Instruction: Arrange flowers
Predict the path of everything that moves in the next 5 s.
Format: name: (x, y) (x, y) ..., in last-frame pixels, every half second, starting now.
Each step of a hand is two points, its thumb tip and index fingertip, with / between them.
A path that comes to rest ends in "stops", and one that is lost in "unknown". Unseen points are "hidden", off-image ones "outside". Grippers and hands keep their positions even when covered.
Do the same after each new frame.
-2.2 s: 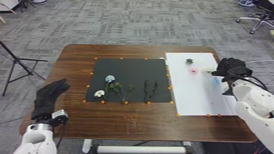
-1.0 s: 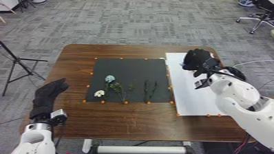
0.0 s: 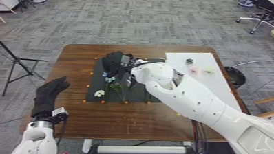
blue flower head: (106, 74) (113, 81) (117, 83) stops
right robot hand: (107, 76)/(105, 71) (116, 83)/(113, 77) (118, 86)/(116, 80) (119, 80)/(118, 74) (126, 71)/(126, 60) (149, 63)/(148, 50) (175, 71)/(177, 61) (185, 73)/(185, 66) (182, 71)/(180, 67) (145, 67)/(142, 64) (124, 76)/(120, 72)

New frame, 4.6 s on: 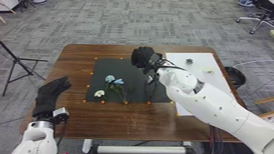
large cream flower head: (208, 70) (208, 70) (208, 70) (208, 70) hidden (208, 70) (207, 68) (198, 58) (166, 59) (150, 75) (149, 78)
right robot hand: (135, 66)/(133, 63) (121, 78)/(117, 74) (124, 80)/(121, 76) (129, 67)/(128, 59) (176, 52)/(178, 37) (205, 69)/(210, 59) (206, 71)/(208, 65) (197, 61)/(198, 56) (168, 60)/(168, 55) (151, 76)/(151, 70) (152, 71)/(154, 64)

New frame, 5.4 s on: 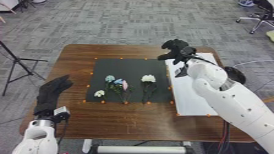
dark blue-green flower head: hidden (189, 62) (187, 64) (179, 64) (170, 72) (161, 84) (158, 89) (159, 90) (159, 90) hidden (159, 90)
right robot hand: (158, 59)/(162, 47) (186, 62)/(191, 51) (185, 68)/(187, 62) (178, 67)/(180, 62) (171, 74)/(173, 69) (163, 86)/(164, 81) (159, 85)/(161, 80) (159, 73)/(162, 69) (148, 81)/(145, 78) (131, 96)/(132, 92) (131, 102)/(132, 99)

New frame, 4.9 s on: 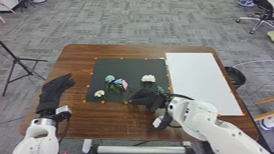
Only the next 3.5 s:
right robot hand: (130, 102)/(130, 99) (137, 101)/(137, 98) (148, 88)/(149, 83) (168, 58)/(169, 49) (186, 54)/(188, 46) (196, 66)/(197, 60) (194, 72)/(194, 66) (188, 74)/(189, 67)

